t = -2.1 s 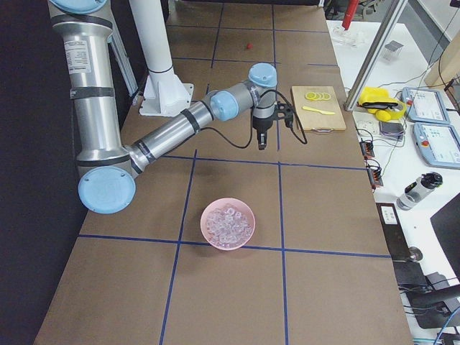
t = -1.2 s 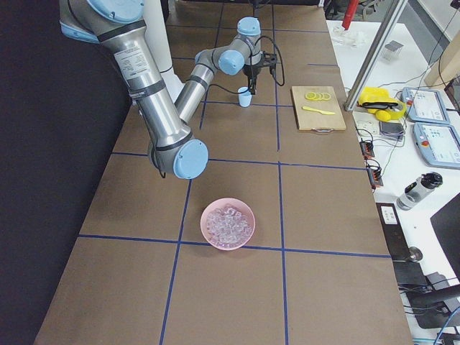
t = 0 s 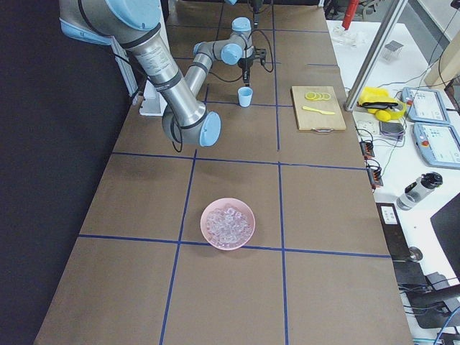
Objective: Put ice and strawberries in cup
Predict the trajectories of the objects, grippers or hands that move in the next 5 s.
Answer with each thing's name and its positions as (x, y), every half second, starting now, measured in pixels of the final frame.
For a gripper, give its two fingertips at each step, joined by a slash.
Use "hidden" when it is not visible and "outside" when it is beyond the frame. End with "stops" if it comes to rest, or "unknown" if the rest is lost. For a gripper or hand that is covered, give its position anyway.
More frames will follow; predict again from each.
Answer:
robot's left gripper: (253, 22)/(253, 29) (254, 22)/(254, 29) (254, 22)/(254, 29) (255, 23)/(255, 29) (254, 30)/(254, 37) (251, 40)/(252, 46) (249, 42)/(250, 48) (248, 43)/(249, 50) stops
robot's right gripper: (248, 83)/(247, 86) (246, 86)/(246, 89) (246, 85)/(246, 90) (246, 79)/(245, 90) (251, 72)/(250, 85) (261, 70)/(260, 83) (265, 72)/(265, 86) stops

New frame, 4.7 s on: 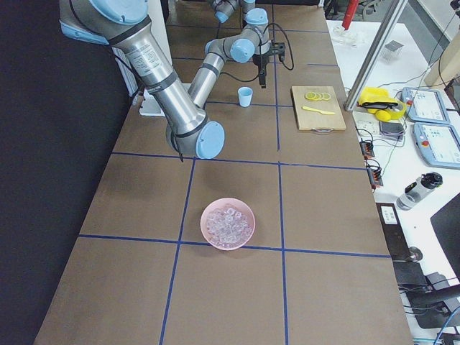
robot's left gripper: (246, 44)/(246, 49) (247, 44)/(247, 50) (247, 45)/(247, 50) (247, 45)/(247, 50) (247, 46)/(247, 48) (248, 43)/(248, 45) (252, 40)/(253, 43) (249, 55)/(249, 57) (244, 72)/(245, 75) (240, 81)/(241, 84) (243, 87)/(243, 90)
robot's right gripper: (264, 74)/(264, 88) (264, 76)/(263, 89) (264, 77)/(263, 90) (264, 77)/(263, 91) (263, 78)/(262, 91) (262, 78)/(262, 91) (262, 84)/(262, 98) (271, 114)/(274, 129) (280, 153)/(286, 172) (282, 175)/(289, 197) (280, 178)/(287, 201)

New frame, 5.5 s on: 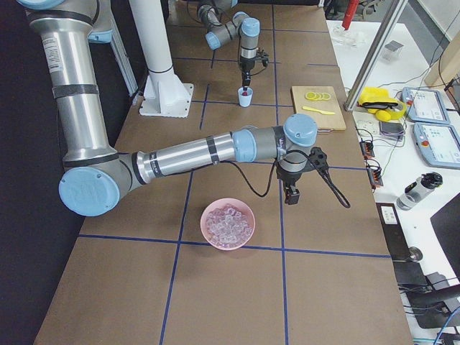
robot's left gripper: (243, 87)/(244, 91) (244, 81)/(246, 90) (254, 58)/(254, 68) (263, 35)/(262, 44) (270, 13)/(267, 23) outside/(268, 5) outside outside stops
robot's right gripper: (280, 179)/(287, 201) (281, 182)/(288, 205) (274, 202)/(281, 226) (266, 217)/(272, 243) (265, 219)/(270, 245) (259, 218)/(261, 245) stops

